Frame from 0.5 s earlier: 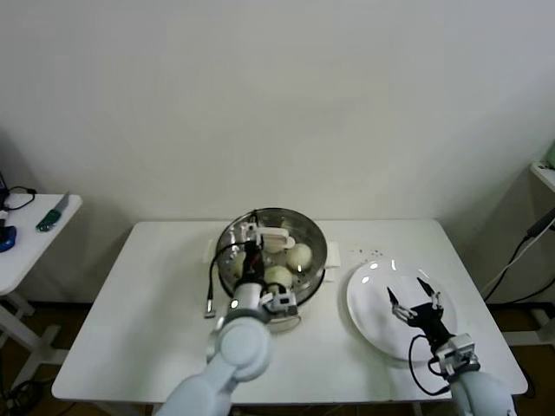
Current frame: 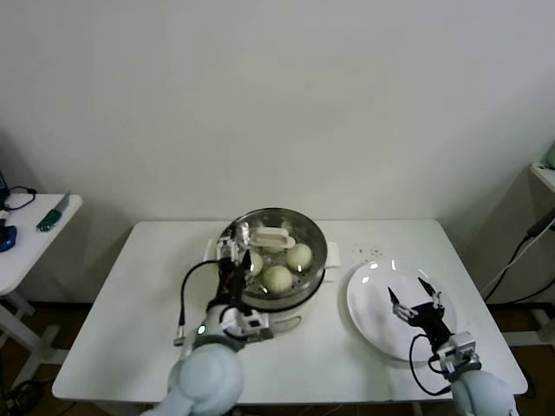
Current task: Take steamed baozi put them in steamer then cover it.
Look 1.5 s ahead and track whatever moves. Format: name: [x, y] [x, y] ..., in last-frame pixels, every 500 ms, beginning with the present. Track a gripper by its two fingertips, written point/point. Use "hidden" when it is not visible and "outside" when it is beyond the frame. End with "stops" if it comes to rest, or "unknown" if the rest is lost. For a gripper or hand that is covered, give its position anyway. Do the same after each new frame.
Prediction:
robot's left gripper: [233, 222]/[248, 248] [152, 244]/[186, 262] [117, 279]/[159, 283] [101, 293]/[144, 294]

